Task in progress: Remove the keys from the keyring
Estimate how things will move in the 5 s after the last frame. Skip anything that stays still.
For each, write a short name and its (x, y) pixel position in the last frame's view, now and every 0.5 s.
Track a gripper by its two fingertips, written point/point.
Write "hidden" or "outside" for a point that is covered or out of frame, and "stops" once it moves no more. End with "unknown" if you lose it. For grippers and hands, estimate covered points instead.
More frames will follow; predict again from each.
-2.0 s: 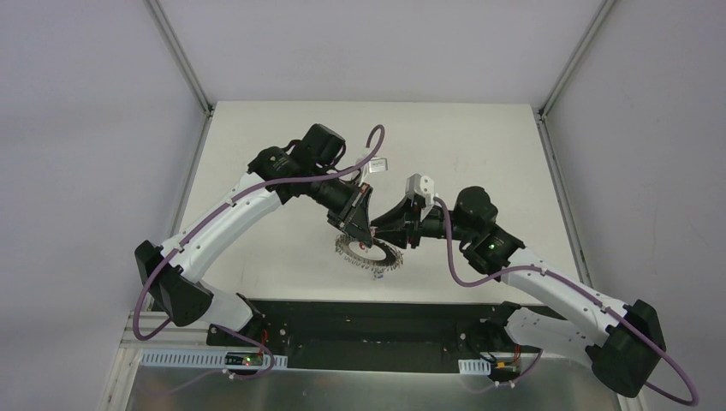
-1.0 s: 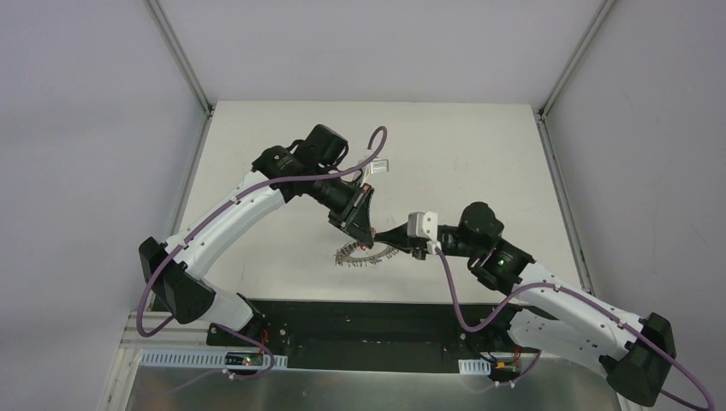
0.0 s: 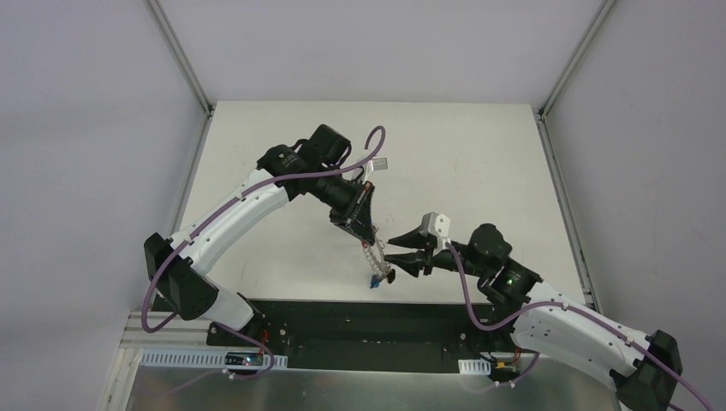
large metal keyring with tags: (375, 257) (361, 243) (369, 249) (370, 248) (380, 248) (382, 243) (386, 238) (382, 236) (386, 235) (380, 232) (371, 230)
red-headed key: (368, 245) (366, 244) (369, 243) (374, 243) (381, 236) (386, 227) (389, 221) (389, 221) stops
robot's left gripper: (375, 241)/(376, 241) (375, 241)/(376, 241) (376, 239)/(377, 239) (380, 238)/(381, 238) (385, 233)/(387, 232) (390, 221)/(391, 220) (393, 216)/(394, 214) (393, 217)/(394, 215) (390, 211)/(391, 209) stops
robot's right gripper: (384, 256)/(388, 242) (383, 248)/(390, 233) (387, 247)/(393, 233) (383, 241)/(388, 228) (392, 229)/(398, 216) (387, 229)/(392, 216) (387, 224)/(392, 211) (381, 219)/(384, 211) (388, 212)/(388, 212) (391, 217)/(392, 215) (393, 222)/(395, 215)

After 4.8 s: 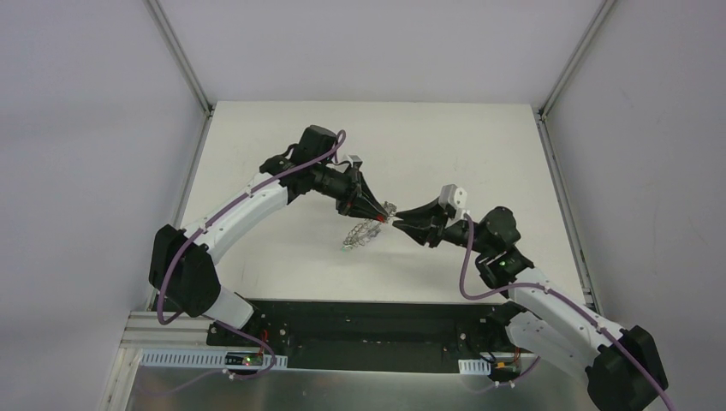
large metal keyring with tags: (369, 228) (375, 234) (378, 235) (374, 230) (375, 232) (382, 234) (389, 225) (393, 228) (401, 228) (401, 209) (403, 196)
red-headed key: (383, 219) (385, 217) (386, 216) (387, 215) (386, 215) (385, 219) (385, 225) (371, 223) (329, 212) hidden hidden
robot's left gripper: (388, 215)/(388, 214) (390, 213)/(391, 211) (391, 212)/(392, 211) (393, 212)/(394, 211) (392, 209)/(393, 208) (389, 216)/(390, 215) (391, 222)/(392, 221) (376, 220)/(377, 219) (321, 206)/(324, 206) (286, 191)/(316, 191) (281, 183)/(311, 183)
robot's right gripper: (393, 221)/(395, 214) (389, 220)/(391, 212) (388, 218)/(390, 209) (382, 212)/(384, 205) (387, 209)/(387, 209) (390, 209)/(390, 209) (395, 204)/(395, 204) (406, 204)/(406, 204) (410, 211)/(410, 211) (408, 195)/(408, 195) (405, 164)/(406, 164)

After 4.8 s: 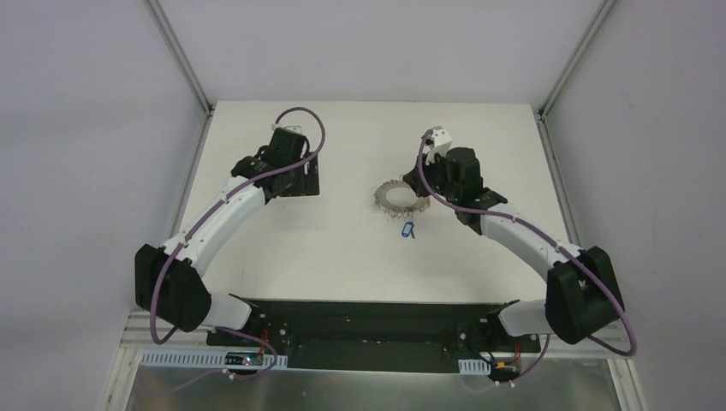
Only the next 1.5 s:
robot's left gripper: (282, 189)/(312, 189) (279, 180)/(310, 180) (259, 173)/(293, 169) (254, 174)/(286, 171)
robot's right gripper: (406, 176)/(406, 176) (402, 144)/(432, 143) (457, 140)/(491, 149) (481, 184)/(514, 196)

